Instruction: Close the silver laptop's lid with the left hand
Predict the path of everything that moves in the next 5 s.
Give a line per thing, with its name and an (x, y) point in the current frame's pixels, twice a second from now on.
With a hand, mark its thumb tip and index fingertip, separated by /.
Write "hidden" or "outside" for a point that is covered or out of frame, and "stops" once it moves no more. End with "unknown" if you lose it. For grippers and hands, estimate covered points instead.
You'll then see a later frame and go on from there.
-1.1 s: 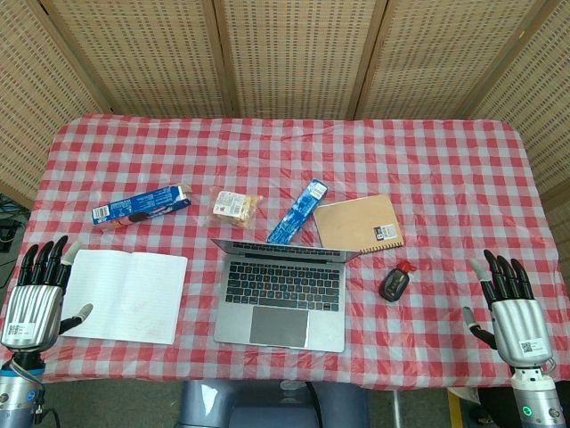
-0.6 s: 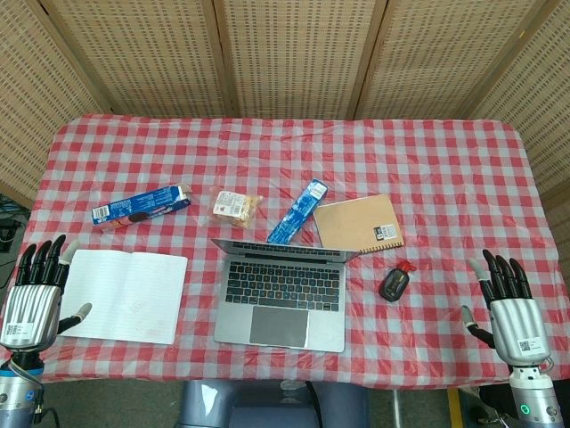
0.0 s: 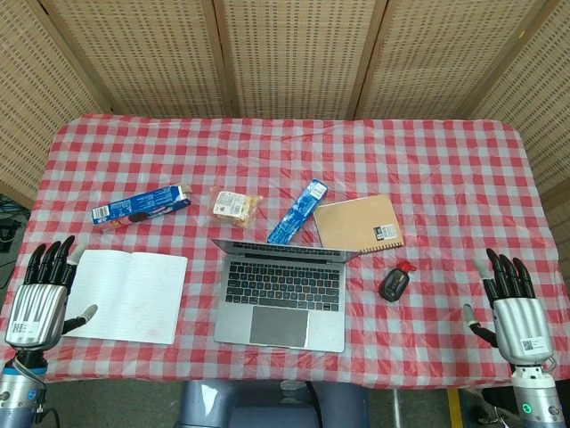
left robot hand: (95, 307)/(85, 243) (122, 274)/(147, 231) (182, 259)/(221, 221) (218, 245)/(258, 212) (242, 242)/(278, 219) (259, 245)/(285, 239) (262, 258)/(279, 262) (261, 276)/(273, 286) (256, 298)/(265, 309) (255, 316)/(263, 326) (251, 326)/(259, 335)
right robot hand: (467, 306)/(475, 259) (470, 302)/(479, 255) (478, 298)/(489, 251) (484, 296)/(497, 248) (488, 294)/(500, 247) (490, 292)/(503, 246) (490, 292)/(503, 246) (489, 293)/(502, 247) (489, 294)/(502, 247) (492, 293)/(506, 246) (494, 292)/(509, 245)

